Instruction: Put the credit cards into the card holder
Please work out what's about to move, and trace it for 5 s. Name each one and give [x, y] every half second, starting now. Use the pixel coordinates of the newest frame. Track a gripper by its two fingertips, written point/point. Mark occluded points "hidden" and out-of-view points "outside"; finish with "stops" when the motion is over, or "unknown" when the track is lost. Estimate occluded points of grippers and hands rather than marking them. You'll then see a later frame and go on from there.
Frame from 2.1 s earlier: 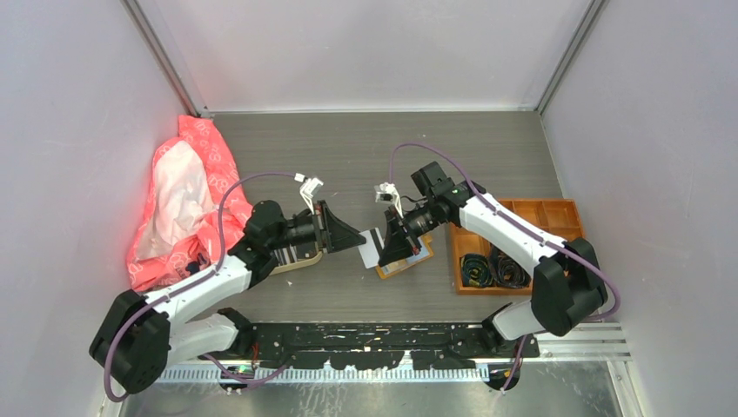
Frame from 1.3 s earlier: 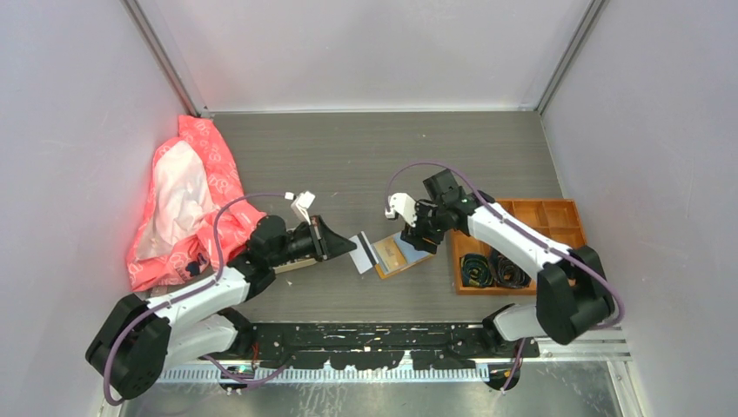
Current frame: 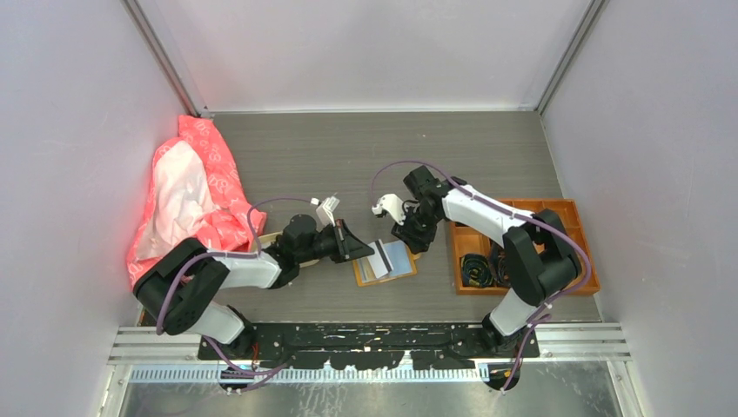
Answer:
robot's right gripper: [413, 252]/[417, 242] [410, 248]/[414, 234] [409, 249]/[412, 236] [409, 251]/[412, 237] [409, 252]/[412, 239] [408, 253]/[411, 239] [408, 253]/[411, 240] [408, 253]/[411, 240] [408, 254]/[411, 240] [409, 255]/[411, 241] [420, 273]/[416, 242]

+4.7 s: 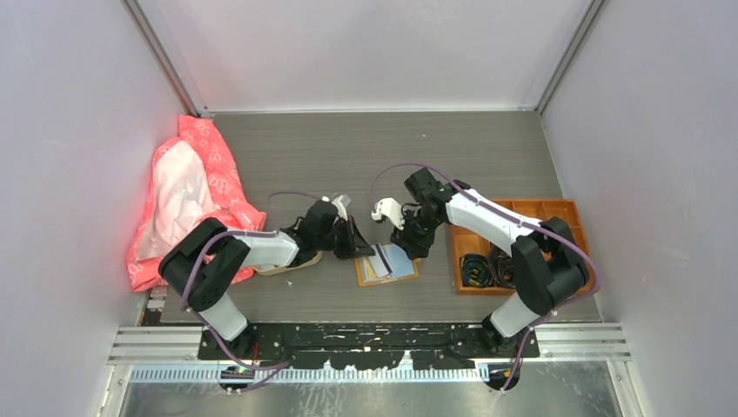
robot's right gripper: [410, 258]/[412, 243] [429, 281]/[420, 252] [424, 274]/[419, 254] [422, 271]/[417, 255] [421, 271]/[417, 255] [420, 271]/[416, 256] [417, 273]/[412, 257] [415, 273]/[411, 258] [415, 273]/[411, 257] [408, 272]/[402, 250] [373, 267]/[372, 266]

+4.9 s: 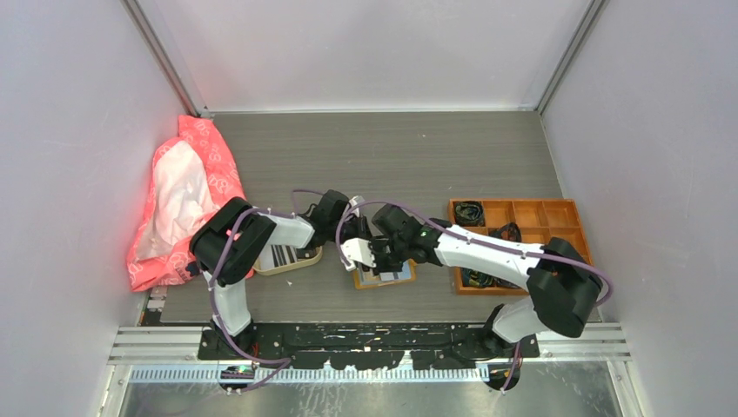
robot's left gripper: [382, 258]/[384, 257] [382, 257]/[384, 256] [383, 258]/[386, 256] [380, 256]/[384, 254] [368, 231]/[371, 232] [343, 233]/[359, 240] [331, 235]/[345, 240] [341, 248]/[359, 255] [344, 254]/[368, 268] [361, 248]/[382, 257] [368, 258]/[380, 262]
robot's right gripper: [374, 268]/[373, 267] [373, 269]/[373, 268] [385, 264]/[385, 263] [395, 270]/[394, 265] [400, 257]/[399, 244] [413, 243]/[421, 214] [406, 225]/[423, 203] [407, 230]/[424, 209] [402, 232]/[418, 218] [395, 228]/[411, 223] [399, 238]/[407, 239]

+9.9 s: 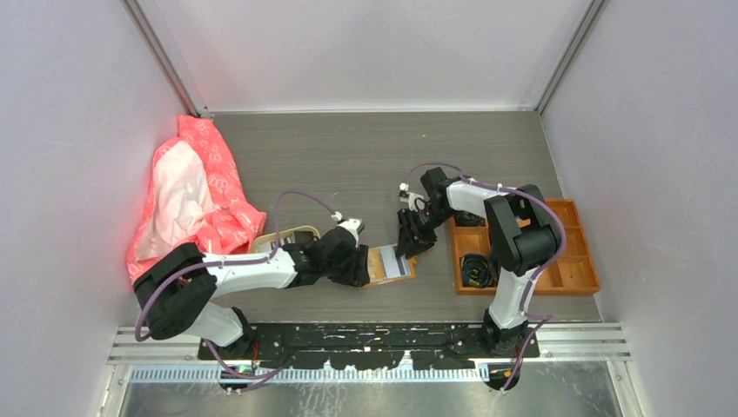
robot's left gripper: [353, 275]/[368, 279] [355, 275]/[369, 279] [355, 275]/[369, 279] [356, 274]/[370, 277] [357, 269]/[371, 272] [366, 267]/[383, 271] [374, 264]/[391, 268] [374, 267]/[391, 270] [374, 266]/[387, 268] stops
robot's right gripper: [397, 257]/[405, 257] [394, 256]/[400, 258] [389, 252]/[394, 254] [383, 250]/[388, 253] [384, 251]/[386, 253] [384, 253]/[385, 254] [384, 254]/[384, 254] [384, 254]/[384, 254] [385, 255]/[389, 258] [390, 252]/[395, 252] [384, 247]/[386, 246]

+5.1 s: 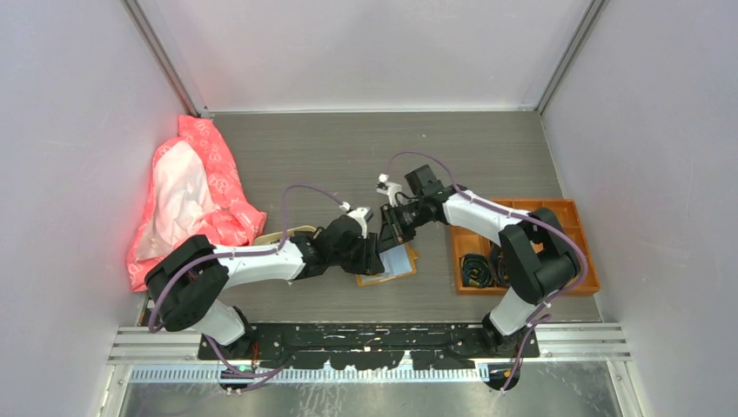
robot's left gripper: [370, 266]/[383, 268] [370, 266]/[383, 268] [368, 264]/[381, 265] [368, 255]/[379, 254] [371, 255]/[373, 255] [371, 256]/[373, 256] [372, 257]/[373, 257] [373, 257]/[374, 256] [367, 255]/[374, 254] [365, 250]/[370, 249] [378, 252]/[381, 251]
robot's right gripper: [377, 250]/[378, 250] [385, 248]/[386, 248] [389, 248]/[391, 247] [387, 250]/[389, 250] [384, 253]/[390, 249] [390, 278]/[394, 250] [385, 279]/[389, 248] [384, 276]/[390, 245] [385, 272]/[393, 242] [392, 263]/[402, 238] [396, 254]/[408, 236]

